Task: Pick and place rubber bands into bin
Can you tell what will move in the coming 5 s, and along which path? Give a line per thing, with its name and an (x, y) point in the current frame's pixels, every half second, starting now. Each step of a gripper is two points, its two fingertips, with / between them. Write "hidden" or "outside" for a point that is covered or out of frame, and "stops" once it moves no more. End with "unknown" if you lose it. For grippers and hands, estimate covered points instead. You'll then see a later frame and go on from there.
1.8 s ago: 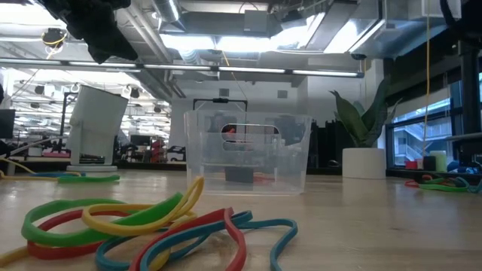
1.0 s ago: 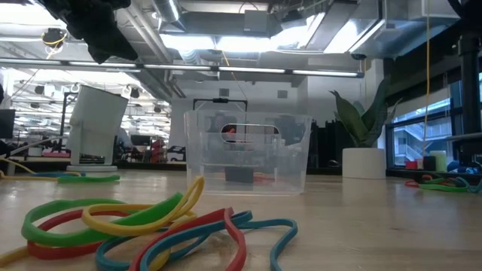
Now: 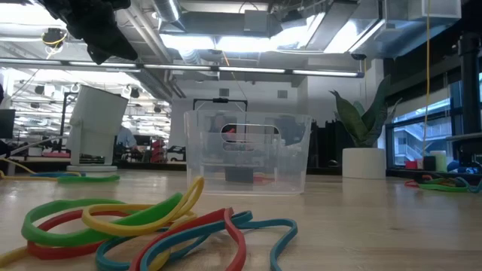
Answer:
blue rubber band: hidden hidden hidden (420, 69) (331, 55) (256, 76) (244, 136) (241, 160) (239, 176) (238, 180) (238, 180)
robot's left gripper: (136, 58)/(135, 58) (136, 58)/(136, 58) (136, 58)/(136, 58) (136, 58)/(136, 58) (136, 58)/(136, 58) (136, 58)/(136, 58) (136, 58)/(136, 58) (136, 58)/(136, 58) (133, 57)/(133, 56) (129, 49)/(129, 49) (122, 54)/(122, 54)
robot's right gripper: outside outside outside outside outside (246, 43)/(246, 43) (234, 126)/(234, 126) (229, 133)/(235, 137) (248, 72)/(254, 79) (350, 66)/(350, 67) (430, 78)/(430, 79)

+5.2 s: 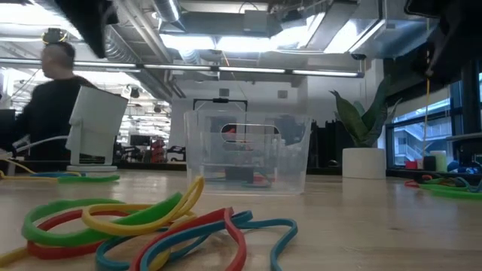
green rubber band: hidden hidden hidden hidden hidden hidden hidden hidden (156, 37) (192, 85) (228, 133)
robot's left gripper: (97, 58)/(97, 58) outside outside outside outside outside outside outside (190, 44)/(190, 44) (243, 120)/(243, 120) (244, 155)/(244, 155)
robot's right gripper: (439, 73)/(439, 73) (439, 66)/(438, 67) (438, 66)/(438, 66) (416, 64)/(415, 65) (412, 64)/(412, 64) (413, 68)/(413, 68) stops

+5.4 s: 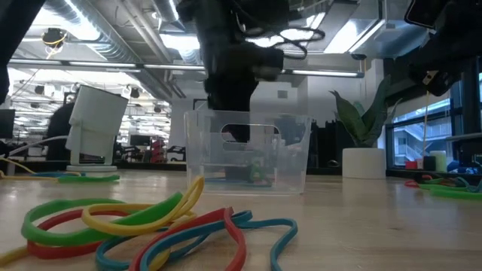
robot's left gripper: (242, 141)/(245, 139) (219, 49)/(219, 49) (162, 70)/(162, 70) (132, 96)/(132, 96) (152, 84)/(152, 83) (140, 92)/(140, 92) (142, 95)/(141, 95) (141, 95)/(141, 95) (139, 94)/(139, 94) (133, 97)/(133, 97) (132, 99)/(132, 99)
robot's right gripper: (413, 71)/(412, 72) (411, 75)/(411, 76) (380, 56)/(379, 57) (285, 30)/(286, 30) (251, 98)/(252, 98) (256, 148)/(263, 149) (262, 168)/(270, 168) (258, 169)/(266, 170) (253, 167)/(260, 170) (261, 171)/(263, 172) (267, 169)/(267, 169)

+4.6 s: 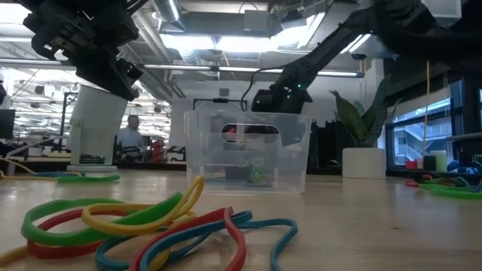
red rubber band: (262, 179) (262, 179) (262, 179) (262, 179) (266, 174) (273, 166) (278, 122) (280, 72) (273, 35) (244, 66) (249, 132)
robot's left gripper: (132, 99)/(132, 99) (133, 99)/(133, 99) (137, 102)/(137, 101) (141, 103)/(141, 103) (146, 99)/(146, 98) (146, 99)/(146, 99) (146, 99)/(146, 99) (146, 97)/(146, 97) (148, 61)/(148, 61) (128, 46)/(128, 46) (127, 46)/(127, 46)
robot's right gripper: (271, 174)/(272, 175) (265, 167)/(265, 167) (263, 169)/(262, 168) (270, 179)/(265, 177) (274, 184)/(273, 184) (279, 153)/(279, 153) (270, 100)/(270, 100) (266, 45)/(266, 45) outside (248, 18)/(248, 18) (241, 90)/(241, 90)

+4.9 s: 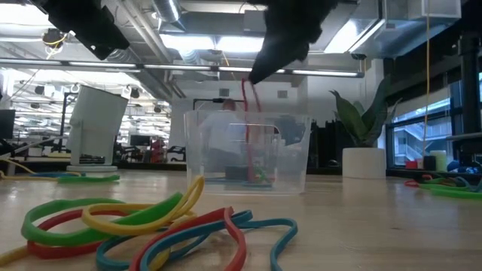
red rubber band: (252, 129) (238, 151) (228, 181) stops
robot's left gripper: (127, 46)/(127, 46) (127, 46)/(127, 46) (123, 43)/(123, 42) (137, 39)/(137, 39) (147, 47)/(147, 47) (135, 83)/(135, 83) (140, 106)/(140, 107) (92, 149)/(95, 152) (70, 170)/(71, 172) (66, 176)/(66, 177) (113, 117)/(113, 117)
robot's right gripper: (250, 87)/(250, 87) (237, 94)/(241, 98) (283, 62)/(285, 65) (416, 53)/(416, 53) (478, 29)/(478, 29) (391, 63)/(391, 63) (386, 91)/(386, 91) (389, 97)/(389, 97) (383, 95)/(383, 95) (390, 93)/(390, 93) (423, 96)/(423, 96)

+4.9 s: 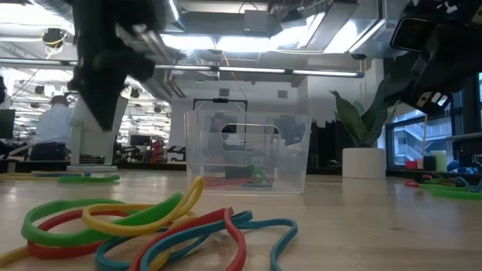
blue rubber band: (60, 175) (60, 175) (60, 175) (60, 174) (59, 171) (60, 173) (61, 174) (61, 174) (73, 171) (91, 166) (130, 153)
robot's left gripper: (108, 129)/(108, 129) (108, 117)/(108, 117) (96, 155)/(97, 156) (92, 164)/(92, 170) (65, 178)/(62, 184) (75, 170)/(75, 170) (106, 132)/(106, 132) (87, 159)/(91, 161) (87, 172)/(93, 175) (88, 181)/(90, 182) (148, 126)/(148, 126)
robot's right gripper: (418, 93)/(418, 93) (422, 95)/(422, 95) (408, 85)/(408, 85) (391, 83)/(391, 83) (381, 82)/(381, 82) (377, 83)/(377, 83) (378, 82)/(378, 82) (380, 80)/(380, 80) (376, 71)/(376, 71) stops

